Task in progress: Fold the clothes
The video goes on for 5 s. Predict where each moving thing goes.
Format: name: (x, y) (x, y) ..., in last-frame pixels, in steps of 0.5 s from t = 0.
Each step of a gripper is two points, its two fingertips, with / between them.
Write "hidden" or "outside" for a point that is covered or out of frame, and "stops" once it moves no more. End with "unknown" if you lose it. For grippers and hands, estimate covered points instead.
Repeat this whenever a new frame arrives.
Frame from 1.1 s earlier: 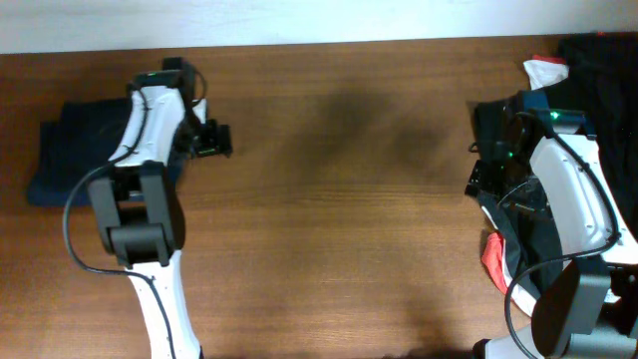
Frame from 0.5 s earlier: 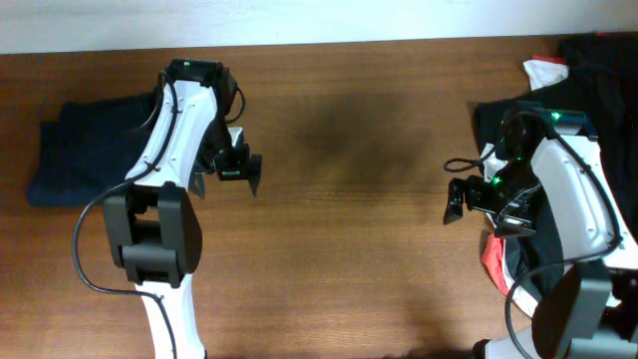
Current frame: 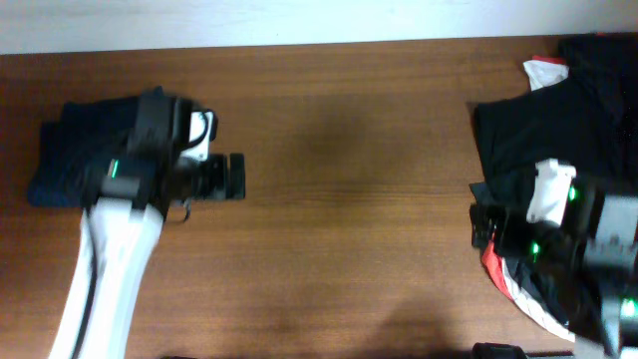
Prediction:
robot's left gripper: (190, 177)/(244, 175) (159, 222)/(218, 219) (159, 222)/(218, 218) (159, 222)/(218, 218) (159, 222)/(218, 218) (159, 222)/(218, 219) (159, 222)/(218, 219) (160, 234)/(218, 230) (164, 221)/(220, 222) (175, 227)/(229, 231) (175, 227)/(230, 231)
robot's right gripper: (472, 209)/(528, 215) (475, 237)/(532, 242) (469, 243)/(527, 243) (454, 232)/(509, 227) (448, 212)/(502, 205) (441, 220)/(493, 213) stops

